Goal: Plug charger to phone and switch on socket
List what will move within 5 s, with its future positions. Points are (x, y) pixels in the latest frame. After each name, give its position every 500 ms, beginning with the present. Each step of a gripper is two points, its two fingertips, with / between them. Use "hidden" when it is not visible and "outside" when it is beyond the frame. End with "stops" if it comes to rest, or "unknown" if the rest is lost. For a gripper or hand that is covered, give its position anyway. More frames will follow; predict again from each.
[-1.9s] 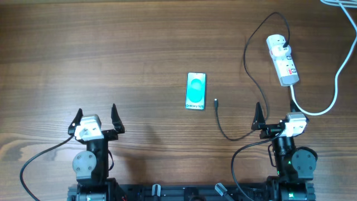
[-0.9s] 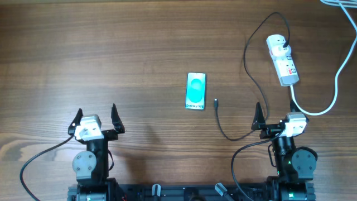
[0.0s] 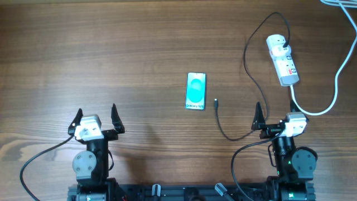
robot's left gripper: (82, 109)/(113, 105) (115, 104)/(146, 126) (96, 83)/(132, 108) (117, 61)/(144, 62) (160, 74)/(191, 75) (178, 76)/(206, 76) (190, 83)/(216, 86) (186, 88)/(211, 91) (181, 89)/(206, 90) (185, 91)/(210, 93) (185, 91)/(209, 93)

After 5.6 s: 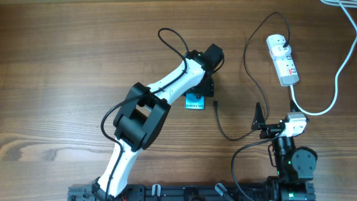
phone with turquoise screen: (196, 91) (196, 91) (196, 91) (196, 91) (194, 94) (192, 98) (192, 97) (191, 97) (186, 97) (186, 92) (186, 71)
robot's left gripper: (186, 93)/(206, 95) (185, 93)/(207, 95) (185, 91)/(208, 93) (188, 90)/(205, 92) (186, 94)/(202, 96) (184, 95)/(200, 98) (182, 96)/(206, 98) (185, 98)/(201, 100) (179, 100)/(196, 100) (181, 97)/(197, 93) (184, 78)/(191, 63)

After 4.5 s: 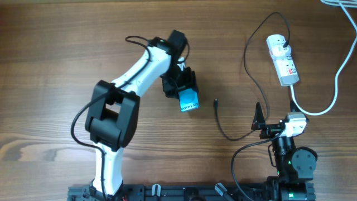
phone with turquoise screen: (186, 92) (186, 70) (182, 65) (179, 60) hidden hidden hidden hidden hidden hidden hidden
robot's left gripper: (181, 97)/(197, 92) (184, 77)/(190, 60) (183, 69)/(185, 51) (177, 66)/(178, 47) (177, 67)/(178, 47) (177, 67)/(178, 47) (181, 68)/(182, 49) stops
robot's right gripper: (258, 103)/(290, 101) (258, 103)/(290, 101) (251, 105)/(275, 102) (255, 108)/(259, 102) (241, 90)/(259, 97) (210, 95)/(238, 91) (167, 71)/(198, 67) (170, 66)/(192, 65) (173, 62)/(187, 62) stops

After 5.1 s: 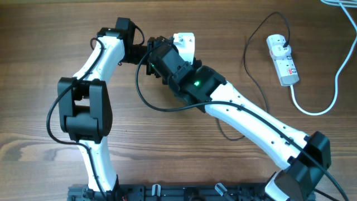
robot's left gripper: (181, 68)/(182, 48) (181, 68)/(182, 48) (180, 68)/(182, 48) (177, 67)/(178, 45) (176, 66)/(177, 45) (176, 66)/(177, 46) (176, 64)/(177, 49) (176, 64)/(177, 49) (177, 60)/(177, 47) (177, 59)/(177, 48) (177, 56)/(177, 51)
robot's right gripper: (175, 61)/(184, 61) (176, 59)/(184, 59) (180, 58)/(181, 58) (189, 53)/(190, 53) (187, 62)/(188, 63) (183, 58)/(183, 59) (180, 61)/(180, 62) (178, 59)/(178, 60) (179, 59)/(179, 60) (179, 56)/(179, 57) (178, 53)/(179, 58)

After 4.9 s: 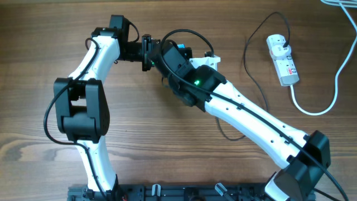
phone with turquoise screen: (176, 54) hidden (174, 47) (178, 45) (184, 42) (191, 40) (196, 41) (201, 43) (200, 43) (193, 45) (188, 43)
robot's left gripper: (177, 57)/(177, 50) (177, 54)/(177, 54) (177, 54)/(177, 54) (176, 52)/(176, 52) (192, 60)/(192, 60) (191, 57)/(191, 56) (197, 60)/(197, 60) (200, 62)/(200, 61) (200, 63)/(200, 59) (180, 51)/(182, 44) (181, 42)/(182, 37)
robot's right gripper: (179, 55)/(179, 57) (178, 54)/(178, 56) (207, 41)/(211, 56) (207, 32)/(224, 44) (201, 45)/(206, 53) (205, 35)/(207, 45) (205, 35)/(206, 42) (204, 37)/(204, 40) (204, 38)/(204, 39) (201, 40)/(201, 41) (189, 39)/(190, 40)

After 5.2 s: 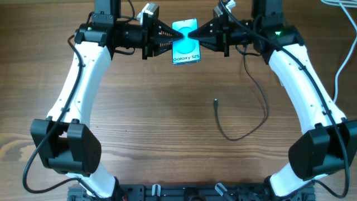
phone with turquoise screen: (186, 41) (186, 41) (177, 39) (160, 46) (151, 60) (146, 60) (132, 60) stops
robot's left gripper: (181, 42)/(182, 37) (181, 41)/(182, 39) (179, 39)/(179, 38) (152, 53)/(152, 53) (147, 61)/(147, 61) (140, 59)/(140, 58) (125, 60)/(126, 59) stops
robot's right gripper: (189, 37)/(189, 38) (189, 36)/(189, 37) (178, 27)/(184, 48) (209, 49)/(227, 70) (230, 77)/(254, 88) (214, 96)/(231, 97) (216, 110)/(227, 111) (210, 110)/(220, 110) (212, 110)/(221, 110) (213, 110)/(221, 109) (215, 110)/(220, 110)

